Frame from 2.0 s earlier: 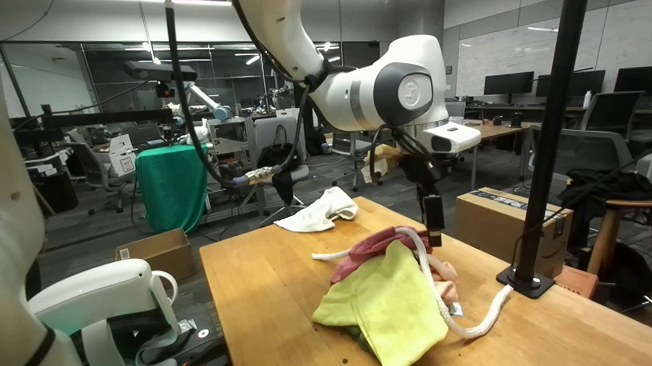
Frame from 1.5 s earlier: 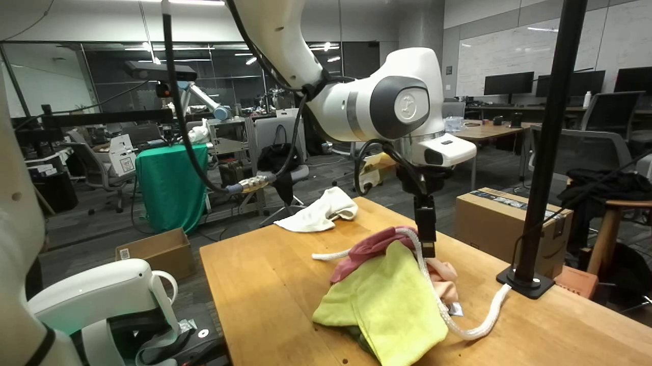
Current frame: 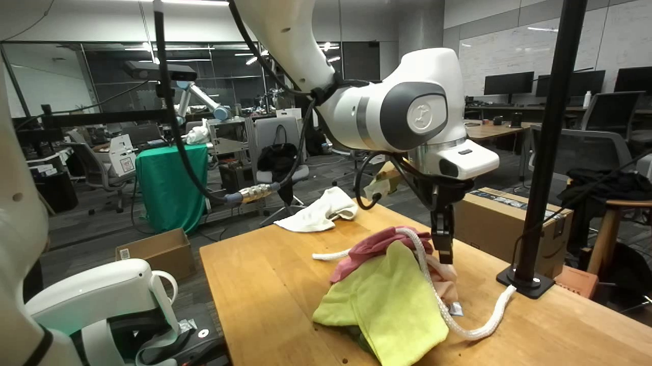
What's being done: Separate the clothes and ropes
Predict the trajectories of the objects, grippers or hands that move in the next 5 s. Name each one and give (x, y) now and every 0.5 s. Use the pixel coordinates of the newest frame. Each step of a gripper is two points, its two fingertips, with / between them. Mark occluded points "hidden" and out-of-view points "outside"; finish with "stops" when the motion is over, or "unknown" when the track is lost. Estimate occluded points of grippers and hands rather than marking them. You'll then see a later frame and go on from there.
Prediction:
yellow cloth: (388, 304) (388, 304) (388, 304) (388, 304) (388, 304) (388, 304) (389, 306) (389, 308) (390, 310) (399, 301) (443, 249)
gripper: (447, 264)/(447, 258) (456, 243)/(456, 242) (432, 252)/(432, 246) (403, 252)/(402, 235) (392, 245)/(391, 225) (381, 261)/(381, 240) (391, 269)/(390, 245) (402, 283)/(399, 256) (408, 282)/(406, 270) (409, 272)/(408, 270) (444, 203)/(443, 201)

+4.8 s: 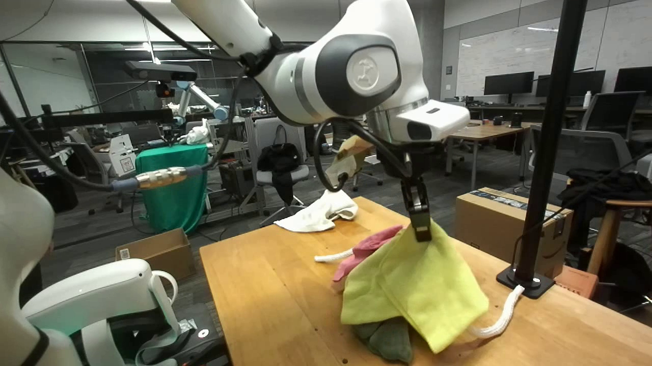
yellow cloth: (415, 286) (485, 195) (519, 162) (564, 157) (610, 183) (632, 223) (646, 244) (635, 311) (630, 342) stops
gripper: (425, 240)/(424, 238) (472, 145)/(471, 143) (502, 105)/(501, 104) (550, 102)/(549, 100) (638, 119)/(636, 118) outside outside outside outside (596, 208)/(584, 177) (478, 222)/(463, 196)

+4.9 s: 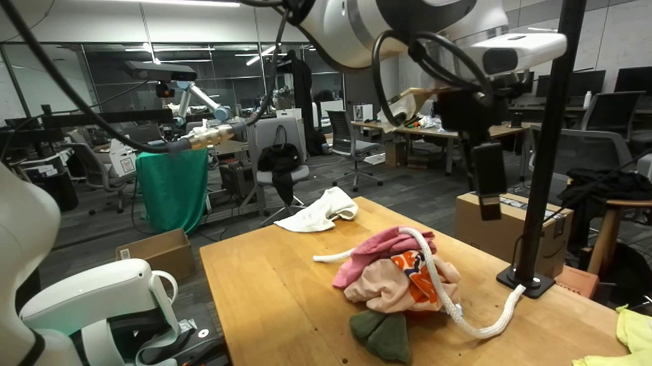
white rope: (433, 272) (433, 272) (433, 272) (433, 272) (433, 272) (433, 272) (434, 274) (436, 275) (447, 274) (452, 273) (454, 273)
gripper: (492, 219)/(477, 193) (412, 232)/(392, 211) (382, 232)/(354, 217) (395, 239)/(361, 230) (421, 238)/(382, 235) (446, 241)/(404, 239) (460, 255)/(416, 251) (469, 262)/(424, 257) (469, 266)/(438, 263) (457, 268)/(452, 267) (454, 266)/(450, 266)

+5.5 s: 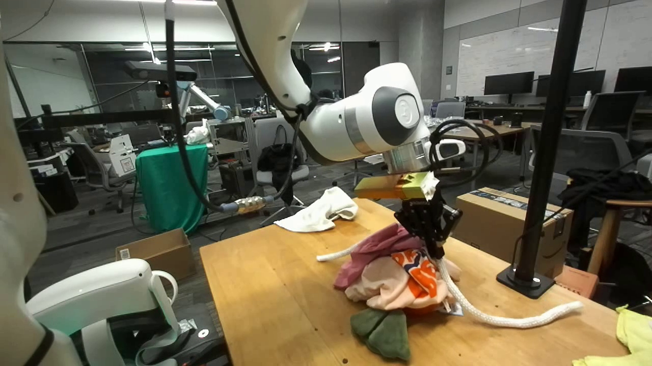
white rope: (443, 270) (431, 248) (401, 227) (365, 209) (331, 188) (309, 179) (274, 182) (238, 195) (215, 206) (222, 219) (231, 233)
pink cloth: (380, 251) (378, 251) (373, 252) (362, 249) (343, 247) stops
gripper: (440, 256)/(436, 256) (426, 220)/(422, 220) (396, 201)/(393, 200) (360, 172)/(357, 172) (333, 152)/(330, 152) (312, 147)/(310, 146) (274, 152)/(271, 151) (240, 161)/(237, 159) (214, 169)/(211, 167) (223, 190)/(220, 188) (238, 215)/(236, 213)

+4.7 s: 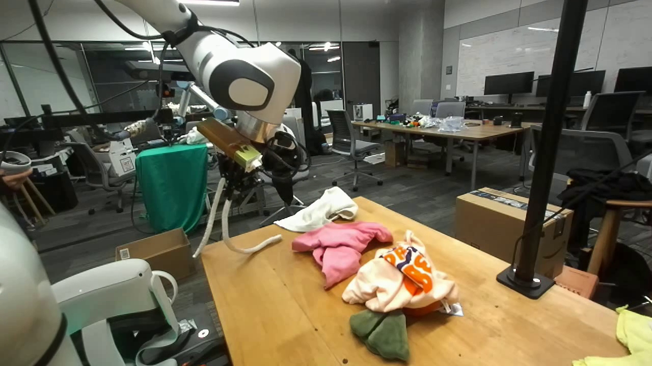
white rope: (227, 224) (233, 237) (234, 246) (235, 254) (235, 258) stops
gripper: (231, 199)/(229, 197) (239, 221)/(237, 219) (244, 236)/(242, 234) (254, 256)/(252, 254) (255, 271)/(253, 269) (259, 278)/(254, 273) (269, 279)/(250, 265) (307, 256)/(280, 245) (364, 236)/(336, 229) (413, 231)/(384, 226) (417, 246)/(392, 237)

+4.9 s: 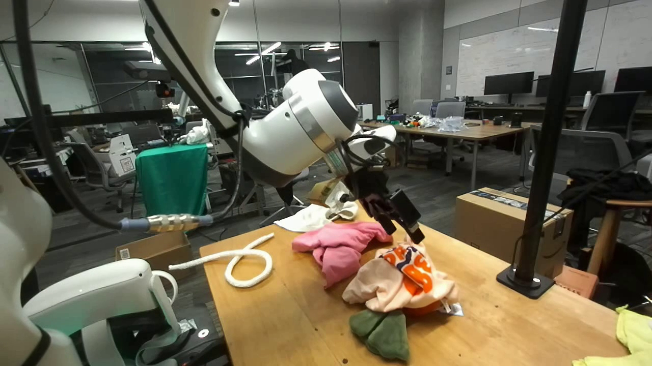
peach shirt with orange print: (400, 278) (401, 279) (402, 280) (407, 274) (415, 263) (437, 237) (459, 212) (475, 194) (474, 194) (446, 208) (394, 236)
gripper: (419, 239)/(393, 232) (410, 265)/(388, 252) (413, 278)/(394, 261) (413, 277)/(405, 268) (414, 253)/(412, 250) (426, 202)/(423, 200) (446, 163)/(444, 160) (465, 136)/(462, 133) (461, 123)/(458, 120) (438, 123)/(435, 120) (383, 145)/(382, 141)

